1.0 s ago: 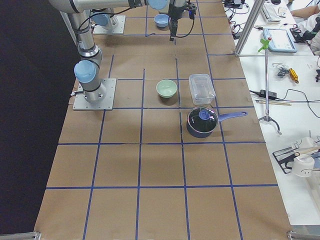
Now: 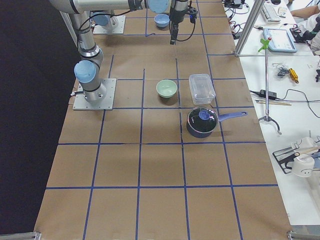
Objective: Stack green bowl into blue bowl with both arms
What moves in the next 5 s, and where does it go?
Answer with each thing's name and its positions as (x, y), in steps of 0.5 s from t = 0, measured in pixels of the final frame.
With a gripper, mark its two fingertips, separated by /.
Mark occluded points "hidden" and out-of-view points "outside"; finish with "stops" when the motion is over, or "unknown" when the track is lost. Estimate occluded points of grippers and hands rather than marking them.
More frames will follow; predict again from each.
green bowl: (166, 89) (166, 89) (166, 89) (166, 89) (166, 89) (166, 89) (167, 86) (169, 81) (171, 67) (173, 60) (175, 57)
blue bowl: (162, 20) hidden hidden (162, 20) (162, 20) (166, 20) (173, 28) (181, 42) (180, 48) hidden hidden
robot's left gripper: outside outside/(167, 2) (164, 11)/(165, 17) (163, 20)/(163, 26) (163, 23)/(162, 27) (164, 25)/(164, 25) (174, 30)/(174, 31) (179, 46)/(179, 46) (177, 51)/(177, 52) (177, 48)/(175, 53) (178, 22)/(176, 30)
robot's right gripper: (172, 36)/(172, 46) (173, 49)/(173, 61) (172, 67)/(173, 80) (169, 83)/(170, 94) (164, 89)/(165, 100) (163, 92)/(164, 101) (164, 96)/(164, 98) (169, 92)/(169, 92) (172, 75)/(172, 76) (173, 67)/(173, 67) (174, 66)/(174, 67)

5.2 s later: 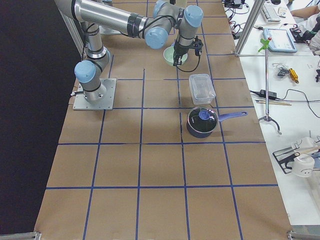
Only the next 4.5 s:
green bowl: (175, 56) (178, 45) (180, 38) (180, 41) (180, 44) (180, 47) stops
robot's left gripper: (176, 10)/(174, 18) outside stops
robot's right gripper: (174, 66)/(174, 66) (177, 53)/(177, 54) (177, 39)/(177, 40) (177, 43)/(177, 43) (178, 50)/(177, 50) (178, 50)/(178, 51) (184, 42)/(182, 50) (183, 34)/(181, 44) (171, 34)/(170, 44) (168, 33)/(167, 43)

